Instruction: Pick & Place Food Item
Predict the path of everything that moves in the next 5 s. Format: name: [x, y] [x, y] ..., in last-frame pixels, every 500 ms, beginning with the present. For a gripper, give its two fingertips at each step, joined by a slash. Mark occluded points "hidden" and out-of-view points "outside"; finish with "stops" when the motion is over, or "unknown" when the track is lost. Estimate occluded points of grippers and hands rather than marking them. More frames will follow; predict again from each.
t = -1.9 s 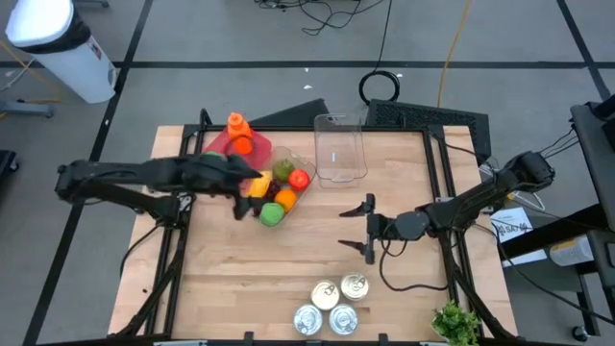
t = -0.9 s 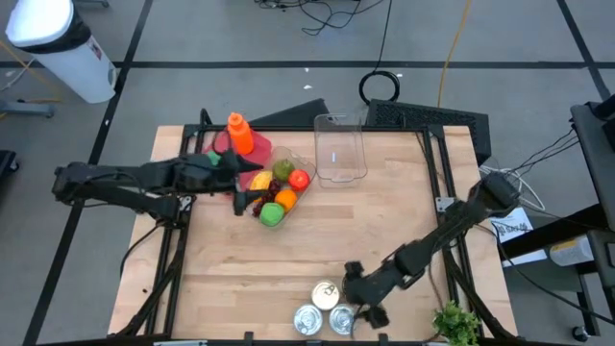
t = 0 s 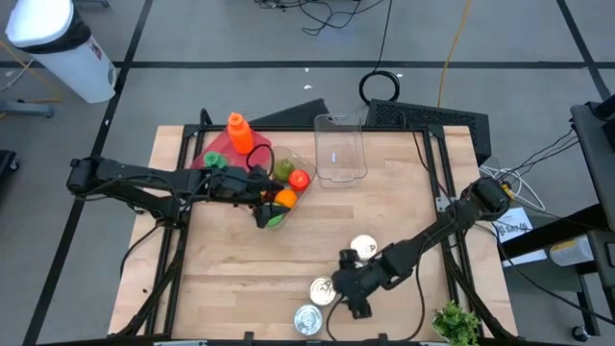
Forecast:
gold-lidded can with blue and pink label: [363, 248] [364, 244] [364, 244] [364, 244] [364, 244] [364, 244] [364, 242] [373, 225] [381, 206] [384, 200] hidden
gold-lidded can: [323, 290] [323, 290] [323, 272] stops
silver-lidded can: [307, 319] [307, 319] [307, 319] [307, 319] [311, 314] [316, 307] stops
robot's right gripper: [340, 303]/[337, 281] [324, 336]/[315, 315] [322, 311]/[316, 290] [323, 334]/[315, 314] [326, 307]/[320, 286] [362, 244]/[367, 225] [376, 231]/[384, 216] [384, 221]/[395, 207] [386, 218]/[396, 203] [382, 201]/[385, 182] [386, 207]/[390, 189]

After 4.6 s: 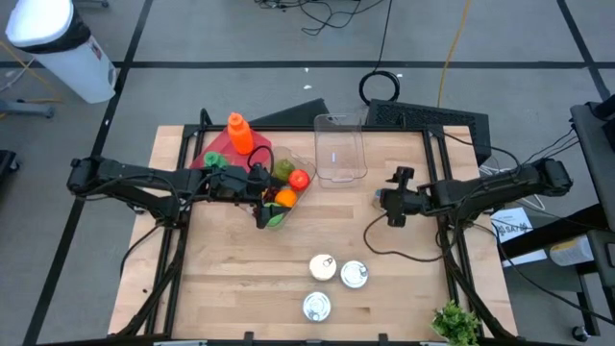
gold-lidded can with blue and pink label: [384, 199] hidden [379, 208] [352, 213] [348, 210] [343, 204] [341, 183] [342, 140] [342, 144] [342, 149] [342, 153]
robot's left gripper: [287, 184]/[292, 208] [288, 185]/[292, 209] [302, 198]/[306, 222] [335, 199]/[337, 225] [342, 202]/[343, 229] [342, 208]/[343, 223] [323, 166]/[327, 179] [334, 140]/[338, 142] [331, 142]/[337, 141] [332, 136]/[343, 133] [336, 116]/[342, 119]
robot's right gripper: [382, 200]/[386, 181] [385, 208]/[390, 191] [372, 213]/[374, 204] [347, 216]/[347, 205] [346, 218]/[345, 207] [346, 219]/[345, 208] [354, 215]/[355, 191] [363, 211]/[365, 187] [365, 207]/[368, 182] stops

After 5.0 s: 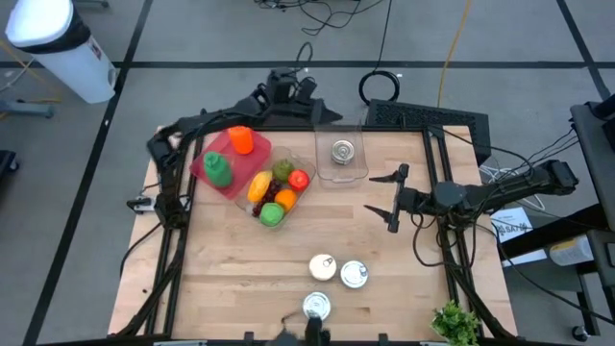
silver can with pale green label: [354, 274] [354, 270] [355, 266] [362, 250] [361, 236] [356, 237] [355, 236] [349, 248] stops
robot's left gripper: [336, 116]/[342, 119] [334, 157]/[334, 179] [295, 181]/[295, 205] [294, 184]/[294, 206] stops
robot's right gripper: [364, 203]/[369, 179] [357, 249]/[355, 228] [360, 263]/[365, 245] [369, 247]/[379, 231] [374, 238]/[384, 222] [364, 239]/[367, 219] [357, 244]/[355, 224] [362, 259]/[358, 238] [367, 269]/[362, 249] [361, 255]/[359, 234] [356, 258]/[352, 237]

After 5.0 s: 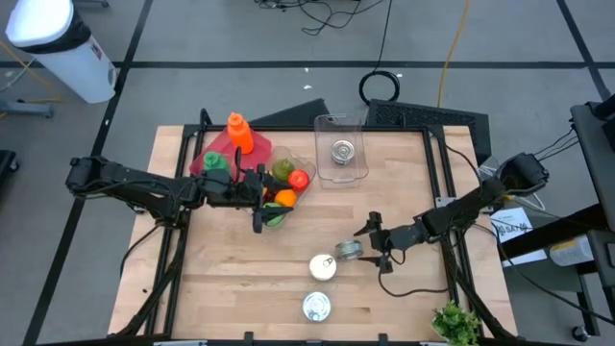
silver can with pale green label: [349, 250] [349, 250] [348, 241] [347, 230] [346, 218] [344, 193] [343, 168] [341, 142] stops
robot's left gripper: [294, 187]/[294, 209] [294, 188]/[294, 208] [294, 187]/[294, 209] [298, 193]/[299, 212] [322, 205]/[321, 225] [340, 204]/[341, 226] [341, 204]/[341, 215] [332, 136]/[337, 142] [338, 140]/[343, 141] [336, 142]/[342, 143] [341, 143]/[351, 145]
robot's right gripper: [356, 258]/[352, 237] [354, 258]/[351, 238] [354, 256]/[351, 240] [352, 249]/[351, 241] [352, 221]/[353, 212] [351, 221]/[353, 212] [351, 224]/[353, 209] [360, 194]/[375, 175] [367, 186]/[383, 168] stops

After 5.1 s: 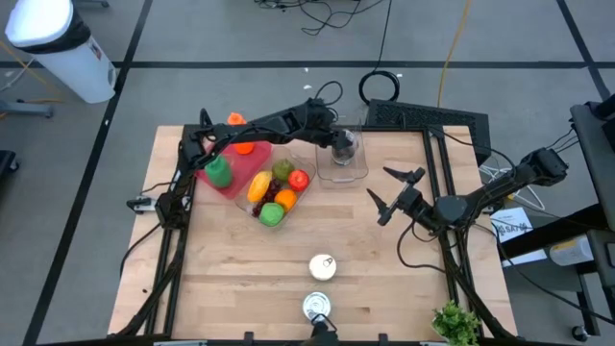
robot's left gripper: [341, 143]/[351, 145] [343, 131]/[349, 135] [330, 120]/[328, 138] [302, 137]/[299, 157] [300, 139]/[298, 158] stops
robot's right gripper: [367, 187]/[382, 168] [366, 187]/[380, 170] [353, 166]/[368, 154] [337, 153]/[352, 143] [343, 148]/[347, 145] [341, 148]/[345, 145] [343, 150]/[348, 132] [348, 149]/[344, 134] [348, 149]/[342, 137] [345, 151]/[343, 144] [347, 154]/[349, 148]

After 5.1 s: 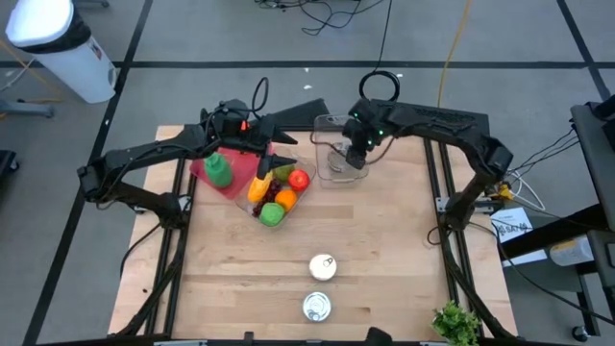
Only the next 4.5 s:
gold-lidded can with blue and pink label: [338, 161] [337, 161] [335, 161] [335, 162] [336, 162] [337, 165] [338, 177] [338, 186] [338, 185] [338, 177]
silver can with pale green label: [344, 148] [343, 149] [341, 151] [338, 150] [335, 149] [332, 150] [332, 157] [332, 164] [332, 163] [329, 155]
clear plastic container: [341, 151] [341, 151] [341, 151] [341, 151] [341, 151] [341, 153] [341, 165] [341, 175] [340, 173] [339, 163]
robot's left gripper: [297, 143]/[296, 161] [297, 143]/[296, 161] [297, 143]/[296, 161] [297, 143]/[296, 161] [297, 143]/[296, 161] [297, 143]/[296, 161] [297, 143]/[296, 161] [297, 144]/[300, 160] [298, 146]/[300, 164] [285, 161]/[287, 181]
robot's right gripper: [347, 157]/[349, 151] [345, 157]/[348, 152] [340, 160]/[343, 155] [343, 162]/[350, 149] [343, 157]/[350, 142] [341, 149]/[348, 134] [339, 172]/[343, 156] [332, 206]/[332, 187] [344, 245]/[339, 226] [340, 218]/[341, 199]

